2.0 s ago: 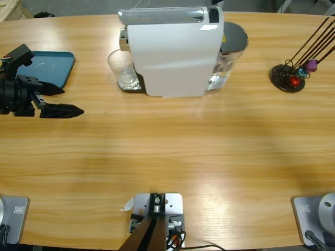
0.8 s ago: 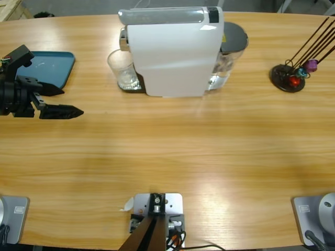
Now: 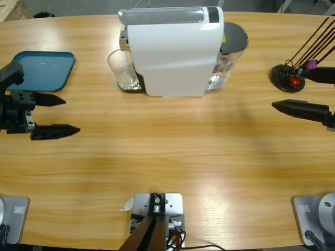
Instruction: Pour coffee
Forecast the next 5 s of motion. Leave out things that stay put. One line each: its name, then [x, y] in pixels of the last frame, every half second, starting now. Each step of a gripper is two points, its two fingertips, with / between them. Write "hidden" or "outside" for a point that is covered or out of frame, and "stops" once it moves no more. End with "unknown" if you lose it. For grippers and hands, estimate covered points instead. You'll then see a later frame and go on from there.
robot's left gripper: [52, 99]/[64, 127] [49, 99]/[61, 128] [47, 85]/[63, 113] [47, 87]/[62, 115] [34, 78]/[51, 107] [9, 60]/[30, 83] [5, 49]/[26, 73] outside/[18, 61] outside/[20, 67] stops

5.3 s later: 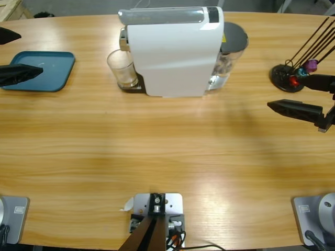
robot's left gripper: outside/[20, 68] [1, 33]/[21, 68] [1, 33]/[21, 68] [1, 34]/[21, 69] [2, 35]/[22, 70] [3, 36]/[22, 71] [3, 37]/[23, 72] [26, 52]/[42, 88] [58, 55]/[69, 89] [81, 55]/[89, 83] [92, 48]/[100, 74]

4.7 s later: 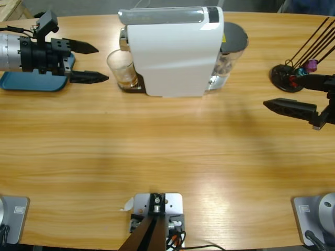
clear drinking glass: [124, 69] [124, 69] [124, 69] [124, 69] [124, 68] [123, 67] [120, 67] [94, 63] [45, 59] [25, 58] [29, 59]
robot's left gripper: [87, 48]/[95, 75] [94, 43]/[103, 68] [105, 43]/[113, 68] [114, 46]/[121, 70] [117, 42]/[125, 65] [122, 54]/[122, 55] [123, 56]/[123, 56] [95, 48]/[95, 48] [31, 52]/[31, 52] [14, 46]/[14, 46] [19, 51]/[26, 52]

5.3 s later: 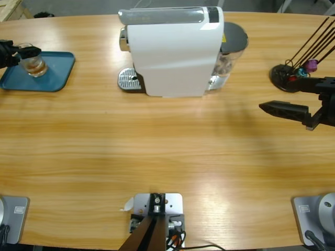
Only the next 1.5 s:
robot's left gripper: [10, 48]/[36, 52] outside/[22, 46] outside outside/[2, 83]

